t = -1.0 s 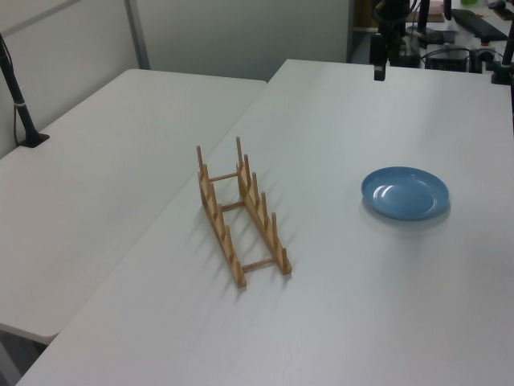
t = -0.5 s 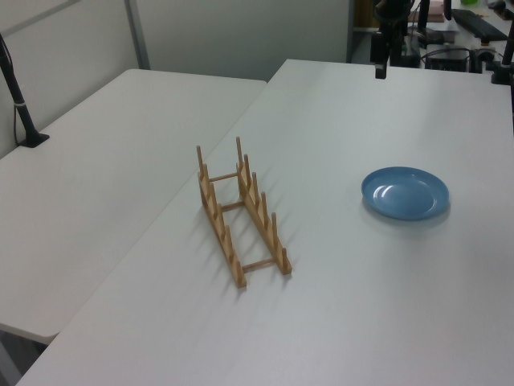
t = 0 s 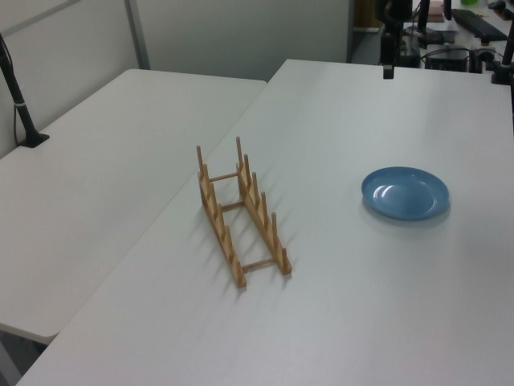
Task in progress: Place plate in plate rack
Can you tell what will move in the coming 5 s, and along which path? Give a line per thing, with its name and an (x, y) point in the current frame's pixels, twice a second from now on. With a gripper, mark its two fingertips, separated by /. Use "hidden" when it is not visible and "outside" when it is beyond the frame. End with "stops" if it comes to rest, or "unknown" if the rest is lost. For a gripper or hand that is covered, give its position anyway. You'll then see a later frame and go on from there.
blue plate: (405, 193) (405, 193) (405, 193) (408, 192) (391, 181) (344, 115) (248, 92) (225, 128) (224, 132) (229, 159) (230, 170)
gripper: (394, 61)/(388, 79) (394, 115)/(404, 129) (401, 155)/(408, 163) (401, 170)/(404, 176) (387, 155)/(387, 156) (350, 84)/(350, 85) (283, 69)/(282, 70) (261, 105)/(259, 107) (260, 105)/(258, 107) (262, 131)/(261, 132) (268, 128)/(257, 143)

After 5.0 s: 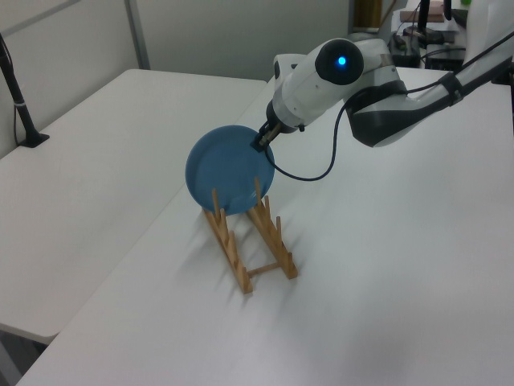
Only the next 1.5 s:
gripper: (269, 127)/(256, 143) (285, 108)/(259, 131) (345, 79)/(331, 99) (388, 63)/(378, 79)

